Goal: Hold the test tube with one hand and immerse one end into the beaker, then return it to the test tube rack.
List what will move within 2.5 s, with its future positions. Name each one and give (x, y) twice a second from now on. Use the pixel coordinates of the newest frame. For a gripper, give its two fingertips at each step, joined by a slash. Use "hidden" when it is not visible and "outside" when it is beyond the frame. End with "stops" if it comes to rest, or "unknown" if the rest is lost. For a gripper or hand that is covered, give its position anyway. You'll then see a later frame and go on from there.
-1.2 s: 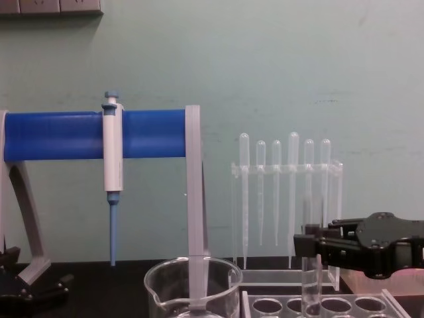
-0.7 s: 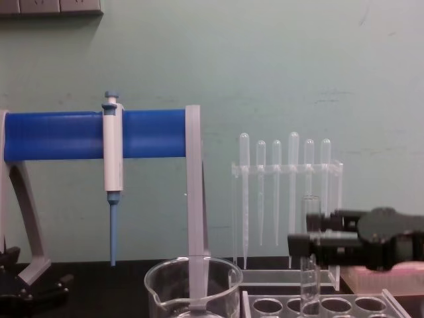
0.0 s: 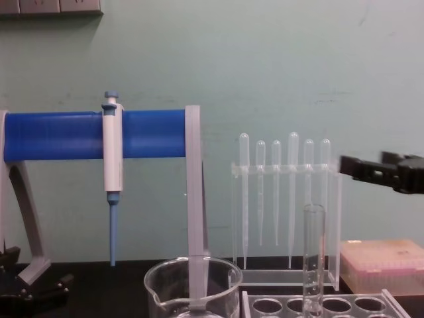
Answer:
glass test tube: (313, 274) (291, 274) (288, 275) stops
robot's right gripper: (348, 168)/(389, 161) (390, 203)/outside (394, 209)/outside stops

